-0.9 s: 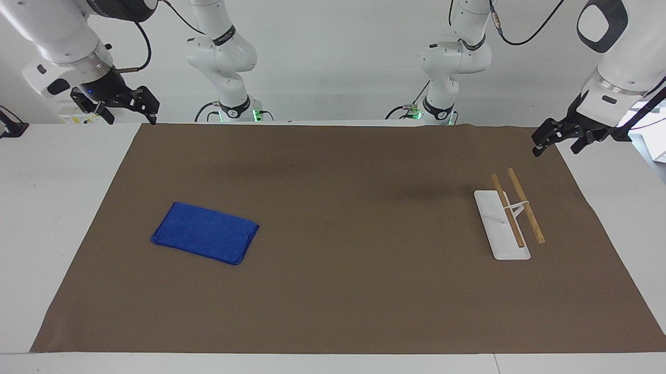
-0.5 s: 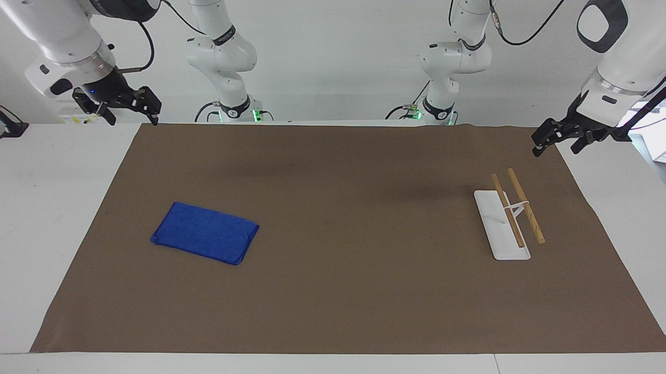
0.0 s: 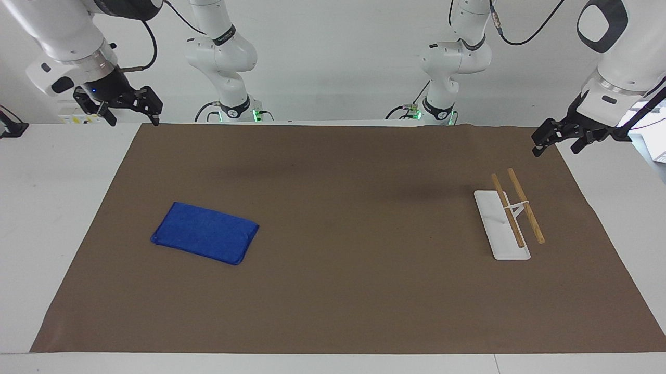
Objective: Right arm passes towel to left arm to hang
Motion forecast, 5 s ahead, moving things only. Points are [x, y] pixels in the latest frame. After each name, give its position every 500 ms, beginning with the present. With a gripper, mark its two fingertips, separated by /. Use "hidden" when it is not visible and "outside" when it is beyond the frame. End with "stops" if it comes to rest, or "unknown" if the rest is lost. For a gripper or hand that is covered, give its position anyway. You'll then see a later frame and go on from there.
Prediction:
blue towel: [205, 233] [205, 233] [205, 233] [205, 233] [206, 234] [209, 235] [231, 228] [296, 210] [369, 189] [390, 177] [394, 174]
robot's left gripper: [538, 153]/[574, 150] [538, 153]/[574, 150] [538, 153]/[574, 150] [538, 153]/[574, 150] [538, 153]/[574, 150] [538, 153]/[574, 150] [538, 153]/[574, 150] [538, 153]/[574, 150] [537, 153]/[573, 150] [492, 186]/[517, 173] [446, 191]/[457, 169]
robot's right gripper: [116, 123]/[156, 123] [164, 188]/[198, 187] [193, 224]/[223, 224] [197, 230]/[224, 230] [202, 230]/[222, 230] [211, 231]/[213, 231] [224, 221]/[225, 220] [292, 197]/[293, 197] [366, 180]/[367, 181] [388, 168]/[389, 168] [393, 163]/[394, 164]

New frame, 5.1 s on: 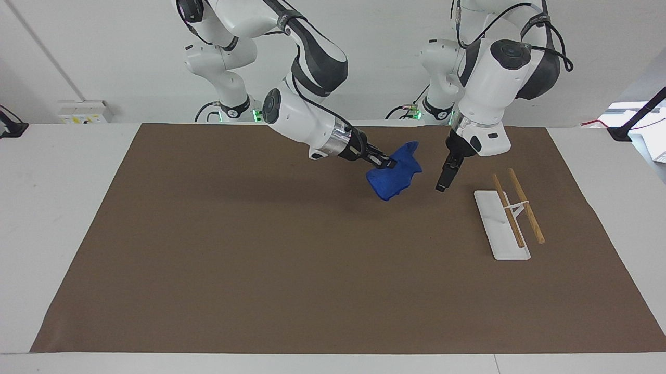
blue towel: [394, 173] [393, 173] [394, 177] [395, 177] [400, 180] [425, 191] [493, 206] [527, 214] [523, 216] [517, 221] [516, 222]
robot's left gripper: [442, 190]/[452, 168] [423, 181]/[428, 158] [413, 177]/[416, 160] [413, 172]/[413, 171] [417, 173]/[417, 173] [442, 177]/[442, 177] [524, 188]/[524, 187] [571, 195]/[570, 195] [551, 196]/[550, 195] [562, 195]/[557, 190] [586, 191]/[564, 172]
robot's right gripper: [393, 164]/[394, 164] [393, 164]/[394, 165] [394, 166]/[395, 166] [394, 166]/[395, 166] [393, 165]/[396, 168] [357, 175]/[381, 181] [239, 190]/[274, 190] [147, 138]/[188, 141] [137, 115]/[179, 118] stops

